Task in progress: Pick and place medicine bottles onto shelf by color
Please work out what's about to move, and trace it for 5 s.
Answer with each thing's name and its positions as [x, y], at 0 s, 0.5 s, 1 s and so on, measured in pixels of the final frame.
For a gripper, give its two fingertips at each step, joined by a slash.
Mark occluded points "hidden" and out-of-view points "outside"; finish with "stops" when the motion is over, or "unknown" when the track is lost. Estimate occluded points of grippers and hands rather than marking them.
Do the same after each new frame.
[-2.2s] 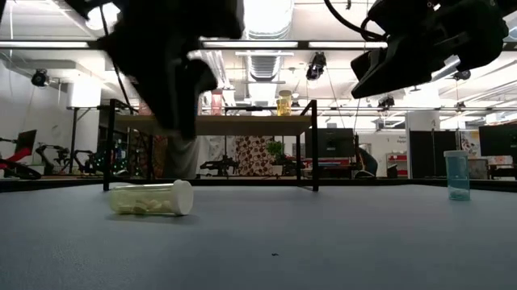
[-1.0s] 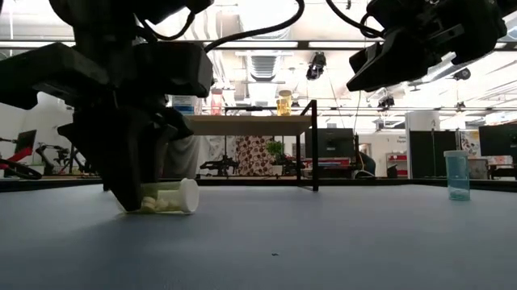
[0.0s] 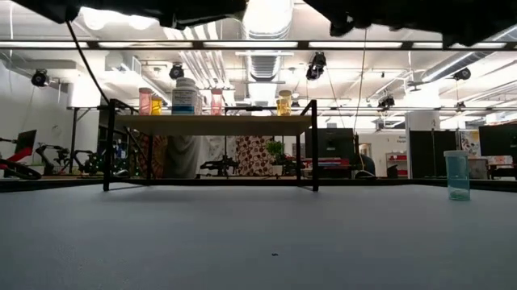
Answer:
pale yellow pill bottle: [246, 2] [248, 9] [254, 14] [252, 13] [251, 11] [252, 11] [252, 10] [242, 17] [223, 48] [222, 89] [225, 102]
robot's left gripper: [239, 6]/[239, 4] [243, 18]/[246, 16] [249, 27]/[252, 26] [249, 18]/[252, 16] [251, 17]/[253, 15] [250, 21]/[254, 18] [231, 32]/[236, 33] [198, 1]/[200, 0] outside outside outside
robot's right gripper: outside outside outside outside outside outside outside outside/[240, 1] [222, 36]/[225, 39] [219, 80]/[221, 83] [218, 94]/[220, 96]

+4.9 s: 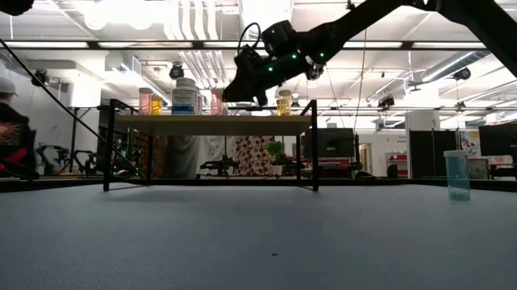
robot's right gripper: [218, 92]/[220, 94] [218, 96]/[220, 98] [219, 99]/[222, 101] [222, 94]/[225, 96] [234, 86]/[236, 89] [236, 97]/[236, 97] [231, 99]/[231, 99] [231, 100]/[231, 100] [226, 100]/[226, 100] stops

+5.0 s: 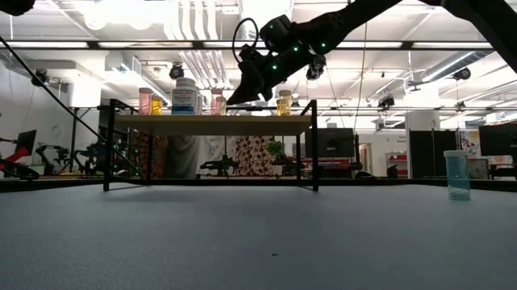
light blue pill bottle: hidden hidden hidden hidden hidden hidden hidden hidden [47, 13] [195, 32] [254, 72]
robot's left gripper: outside outside outside [105, 87]/[108, 63] outside outside outside outside outside [236, 16]/[236, 5] [247, 68]/[246, 68]
robot's right gripper: [225, 97]/[225, 97] [238, 65]/[238, 65] [275, 21]/[275, 21] [299, 33]/[299, 33] [302, 45]/[302, 45] [304, 50]/[304, 50] [304, 50]/[304, 50] [304, 51]/[304, 51] [314, 66]/[314, 66] [320, 64]/[320, 64] [325, 66]/[325, 66]

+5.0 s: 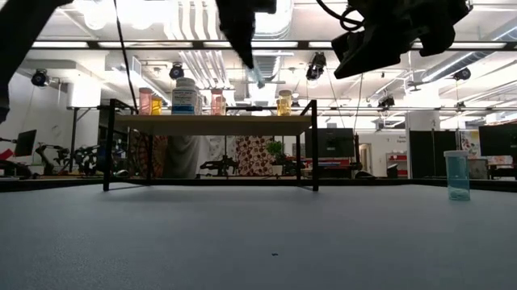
light blue pill bottle: [254, 72] [249, 94] [248, 99] stops
robot's left gripper: [247, 68]/[246, 68] [242, 89]/[243, 90] [237, 90]/[238, 90] [242, 89]/[244, 89] [241, 71]/[242, 71] [250, 85]/[250, 85] [247, 97]/[247, 97] [250, 87]/[250, 87] [250, 14]/[250, 14] outside outside
robot's right gripper: [325, 66]/[325, 66] [326, 66]/[326, 66] [326, 67]/[326, 67] [326, 67]/[326, 67] [326, 67]/[326, 67] [326, 67]/[326, 67] [326, 67]/[326, 67] [326, 67]/[326, 67] [328, 71]/[328, 71] [375, 89]/[375, 89] [422, 100]/[422, 100]

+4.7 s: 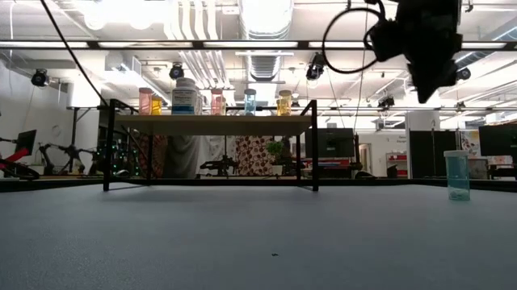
teal pill bottle: [457, 175] [457, 175] [457, 175] [457, 175] [460, 175] [446, 165] [349, 135] [278, 100] [253, 80] [252, 80] [252, 71]
robot's left gripper: outside outside [221, 9]/[221, 9] outside outside [207, 1]/[207, 1] [207, 5]/[207, 5] [225, 35]/[223, 31] [244, 80]/[245, 80] [247, 84]/[245, 83] [246, 84]/[245, 84]
robot's right gripper: [407, 98]/[407, 98] [434, 103]/[435, 105] [429, 130]/[438, 136] [442, 164]/[447, 164] [443, 166]/[446, 165] [437, 158]/[439, 159] [341, 124]/[342, 129] [260, 73]/[260, 78] [252, 63]/[252, 68] [248, 60]/[248, 64] [248, 56]/[247, 61]

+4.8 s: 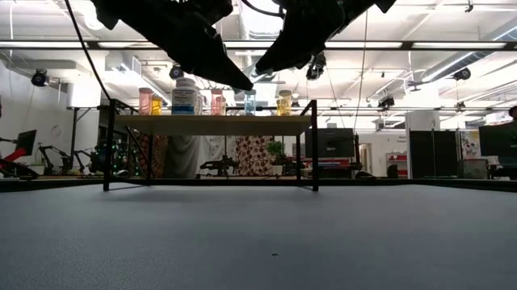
teal pill bottle: [251, 79] [253, 60] [256, 41] [258, 22] [258, 21] [258, 21] [259, 18] [258, 13] [245, 50] [246, 90] [246, 101]
robot's left gripper: [246, 84]/[246, 83] [251, 78]/[251, 78] [254, 37]/[256, 35] [259, 28]/[262, 25] [259, 25]/[261, 21] [259, 25]/[261, 22] [251, 28]/[256, 23] [215, 12]/[215, 8] outside stops
robot's right gripper: [248, 60]/[248, 64] [258, 20]/[256, 31] outside/[264, 11] outside/[245, 6] outside/[246, 3] outside/[246, 1] outside/[248, 2] outside [236, 37]/[238, 39] [239, 80]/[242, 81] [240, 91]/[242, 93]

